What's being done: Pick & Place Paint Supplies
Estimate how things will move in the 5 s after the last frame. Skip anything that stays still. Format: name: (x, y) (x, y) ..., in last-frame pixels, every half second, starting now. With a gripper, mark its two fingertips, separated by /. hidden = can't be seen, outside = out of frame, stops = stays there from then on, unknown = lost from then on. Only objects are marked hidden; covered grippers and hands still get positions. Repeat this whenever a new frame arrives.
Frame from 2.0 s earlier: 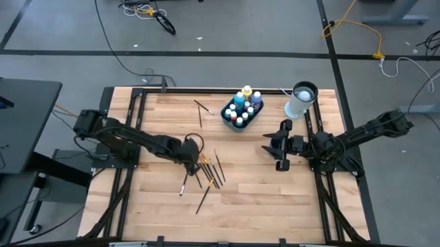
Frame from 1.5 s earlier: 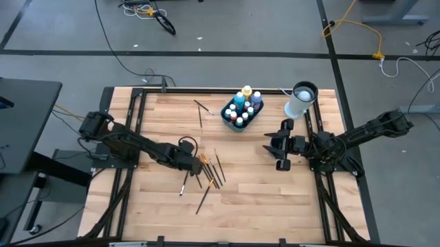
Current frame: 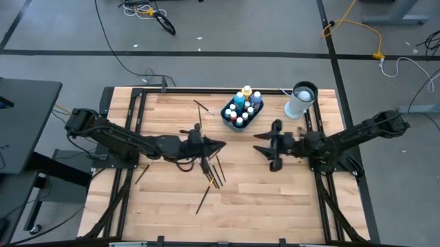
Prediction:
dark-handled paintbrush: (218, 151) (221, 150) (223, 150) (233, 144) (252, 138) (272, 136) hidden hidden hidden hidden hidden
robot's left gripper: (225, 143)/(225, 143) (227, 146)/(227, 146) (227, 145)/(227, 146) (226, 146)/(227, 148) (226, 143)/(226, 145) (225, 144)/(226, 146) (224, 143)/(224, 145) (219, 145)/(220, 146) (205, 141)/(206, 144) (164, 146)/(168, 151) (152, 155)/(157, 160)
robot's right gripper: (253, 146)/(254, 136) (221, 151)/(222, 141) (214, 146)/(215, 145) (223, 146)/(223, 145) (252, 130)/(252, 129) (269, 129)/(269, 129) (267, 141)/(268, 140) (265, 139)/(266, 135) (264, 136)/(266, 125) (262, 139)/(264, 129) (262, 140)/(263, 130)

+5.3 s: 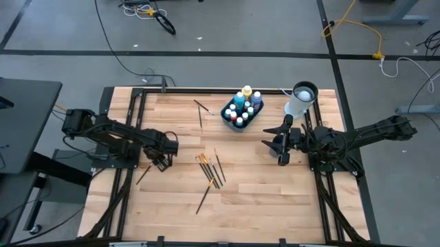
white-tipped paintbrush: (146, 171) (183, 162) (206, 156) (209, 154) (212, 151) (225, 146) (240, 139) (253, 140) (265, 141) (278, 142) hidden
robot's left gripper: (152, 158)/(155, 162) (186, 157)/(186, 157) (214, 143)/(214, 143) (215, 143)/(215, 144) (214, 147)/(214, 147) (214, 147)/(214, 149) (214, 149)/(214, 151) (214, 149)/(214, 151) (214, 149)/(214, 151) (214, 150)/(214, 152) (203, 127)/(206, 132)
robot's right gripper: (262, 140)/(263, 130) (262, 140)/(263, 130) (253, 142)/(254, 132) (219, 148)/(219, 141) (206, 149)/(206, 147) (210, 151)/(210, 150) (238, 136)/(238, 136) (269, 132)/(269, 131) (269, 138)/(270, 134) (267, 135)/(268, 127) (258, 144)/(259, 135)

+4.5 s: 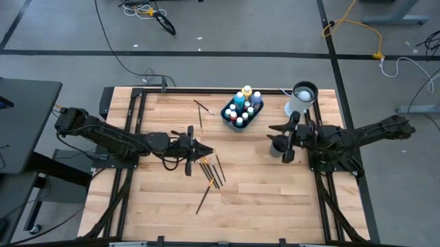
robot's left gripper: (214, 150)/(214, 152) (203, 127)/(206, 132) (207, 121)/(211, 128) (204, 100)/(205, 107) (203, 109)/(203, 115) (201, 117)/(200, 123) (202, 121)/(202, 126) (204, 126)/(207, 130) (206, 126)/(210, 129) (204, 127)/(208, 129) (204, 130)/(207, 132)
robot's right gripper: (267, 135)/(268, 127) (258, 144)/(259, 135) (256, 144)/(257, 135) (256, 141)/(257, 132) (255, 136)/(257, 127) (255, 137)/(257, 128) (255, 141)/(256, 132) (255, 142)/(256, 133) (255, 146)/(255, 137) stops

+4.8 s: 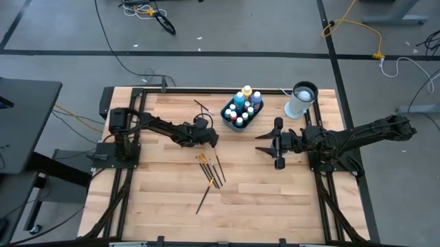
thin white-tipped paintbrush: (203, 107) (211, 104) (218, 102) (223, 100) stops
thin black paintbrush: (203, 118) (208, 126) (213, 134) (218, 142) (224, 148) (236, 145) (247, 141) (254, 139) hidden hidden hidden
robot's left gripper: (204, 129)/(208, 131) (206, 137)/(207, 137) (202, 146)/(202, 146) (209, 153)/(209, 153) (214, 155)/(214, 155) (216, 153)/(216, 154) (214, 141)/(215, 144) (214, 145)/(215, 147) (215, 144)/(216, 147) (217, 152)/(218, 154) (217, 169)/(218, 171)
robot's right gripper: (255, 148)/(255, 138) (255, 148)/(255, 138) (255, 148)/(255, 139) (238, 156)/(238, 147) (223, 157)/(223, 149) (224, 149)/(224, 149) (235, 153)/(235, 152) (261, 136)/(262, 135) (269, 134)/(270, 132) (269, 134)/(272, 128) (260, 141)/(262, 133)

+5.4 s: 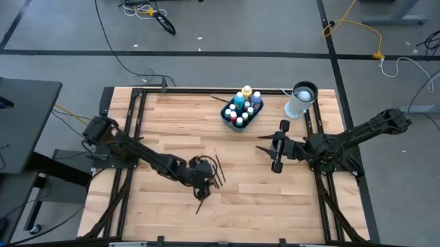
long orange-tipped paintbrush: (205, 196) (205, 196) hidden hidden hidden (230, 155) (241, 152) (258, 147) (275, 142) stops
robot's left gripper: (212, 177)/(215, 183) (210, 179)/(213, 185) (210, 179)/(212, 184) (212, 180)/(212, 180) (226, 158)/(226, 159) (235, 153)/(235, 154) (235, 152)/(235, 153) (230, 149)/(231, 151) (223, 143)/(224, 145) (224, 148)/(225, 150) (214, 157)/(214, 159)
robot's right gripper: (256, 146)/(257, 137) (256, 148)/(257, 139) (256, 148)/(257, 139) (255, 149)/(256, 140) (246, 154)/(246, 146) (227, 164)/(225, 155) (217, 158)/(217, 153) (230, 151)/(230, 150) (274, 142)/(274, 141) (274, 146)/(274, 144) (270, 142)/(272, 134)

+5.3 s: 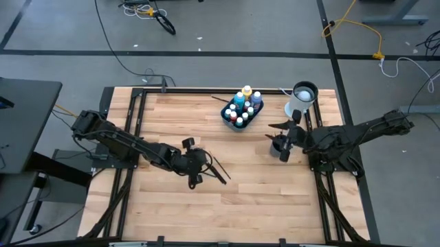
slim brown paintbrush: (220, 165) (220, 165) (220, 165) (221, 165) (222, 164) (224, 161) (226, 159) (229, 157) (234, 155) (239, 152) (243, 150)
fine black paintbrush: (217, 172) (217, 172) (218, 171) (219, 169) (222, 167) (224, 164) (227, 162) (230, 159) (235, 156) (239, 154) (243, 152)
black paintbrush with silver ferrule: (201, 172) (201, 172) (202, 173) (203, 173) (211, 176) (226, 180) (229, 177) (233, 169) (236, 164) (251, 154) (277, 129)
robot's left gripper: (205, 157)/(206, 162) (189, 165)/(189, 172) (188, 166)/(189, 173) (189, 170)/(189, 170) (196, 173)/(196, 173) (216, 165)/(216, 165) (223, 163)/(223, 163) (228, 155)/(227, 154) (229, 151)/(228, 151) (226, 143)/(226, 145) (223, 143)/(223, 145)
robot's right gripper: (265, 135)/(268, 125) (263, 138)/(265, 128) (260, 140)/(261, 131) (258, 141)/(260, 132) (257, 147)/(258, 137) (240, 165)/(239, 156) (231, 165)/(231, 159) (229, 165)/(228, 159) (230, 165)/(229, 164) (246, 155)/(246, 154) (273, 125)/(274, 125)

